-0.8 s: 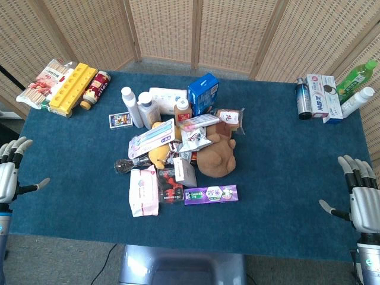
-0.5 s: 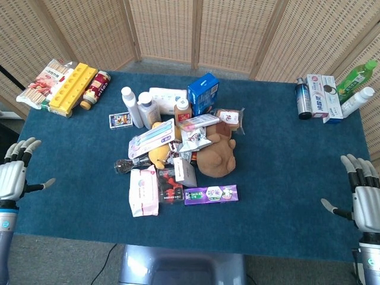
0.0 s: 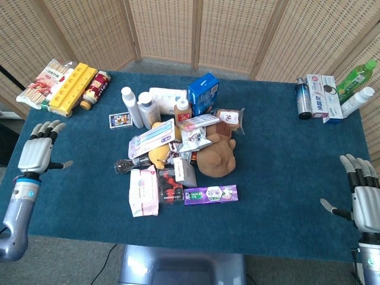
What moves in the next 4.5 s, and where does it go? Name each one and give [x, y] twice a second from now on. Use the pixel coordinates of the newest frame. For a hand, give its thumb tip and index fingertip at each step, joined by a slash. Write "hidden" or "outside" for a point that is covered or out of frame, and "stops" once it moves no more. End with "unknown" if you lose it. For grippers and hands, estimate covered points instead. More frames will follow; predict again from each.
small playing card box: [121, 121] [121, 121] [121, 121] [121, 121] [121, 121] [121, 123] [120, 122] [116, 111] [88, 95] [61, 85]
left robot hand: [73, 162]/[65, 124] [96, 145]/[91, 110] [110, 137]/[107, 105] [120, 137]/[117, 106] [124, 137]/[121, 109] [123, 138]/[120, 113] [118, 133]/[116, 110] [116, 122]/[110, 99] [90, 107]/[79, 84] [65, 98]/[50, 74]
right robot hand: [321, 199]/[341, 156] [328, 196]/[352, 153] [335, 193]/[362, 151] [340, 191]/[368, 150] [341, 191]/[370, 149] [341, 191]/[370, 149] [340, 191]/[369, 149] [334, 193]/[361, 151] [327, 197]/[352, 153] [324, 199]/[348, 155]

